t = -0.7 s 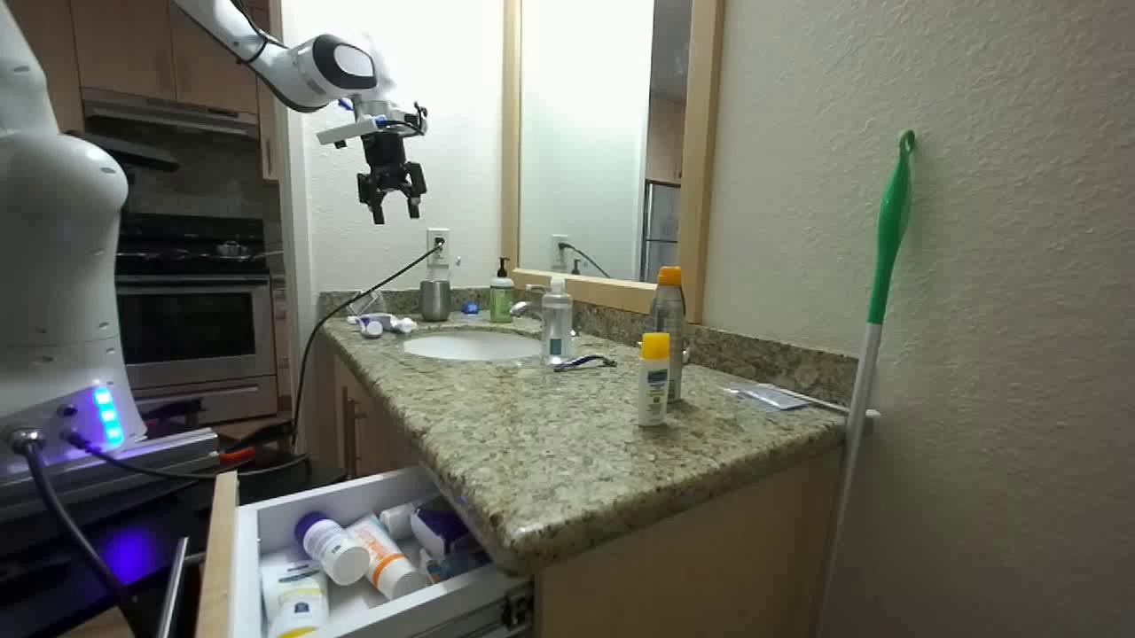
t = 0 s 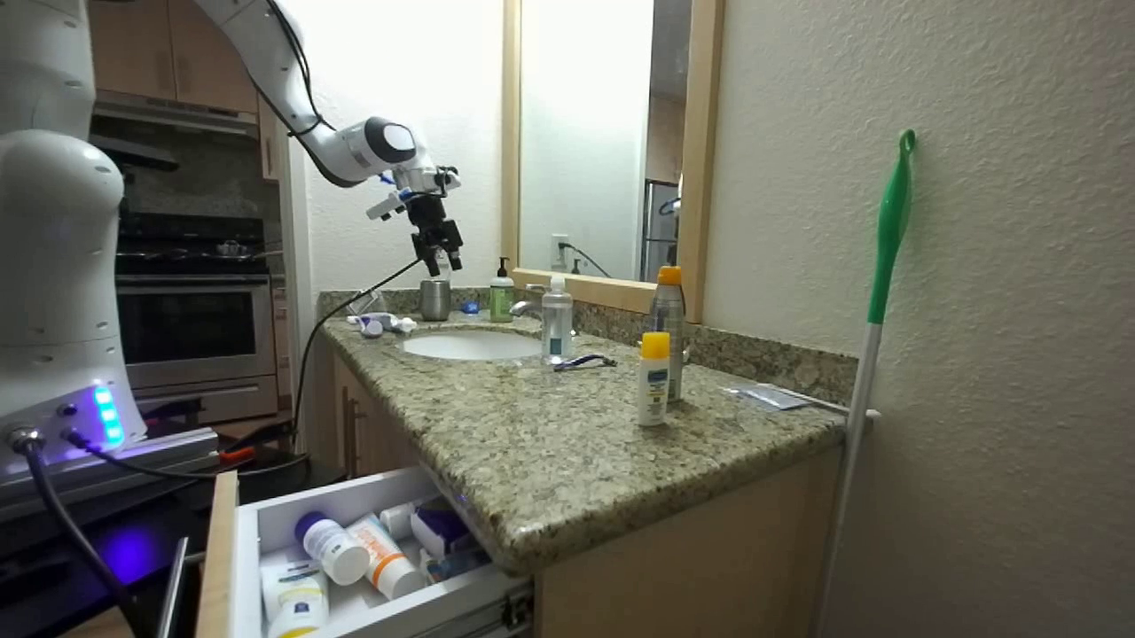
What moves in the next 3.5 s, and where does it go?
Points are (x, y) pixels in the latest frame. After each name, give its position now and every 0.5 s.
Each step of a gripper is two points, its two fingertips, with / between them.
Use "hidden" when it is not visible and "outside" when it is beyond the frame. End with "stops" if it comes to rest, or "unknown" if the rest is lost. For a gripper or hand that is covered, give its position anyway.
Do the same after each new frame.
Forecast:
black robot gripper: (434, 275)/(458, 269) (485, 275)/(500, 265) (511, 281)/(520, 272) (524, 291)/(529, 285) (534, 297)/(535, 294) (535, 295)/(535, 291) (536, 293)/(534, 289) (534, 287)/(535, 282)

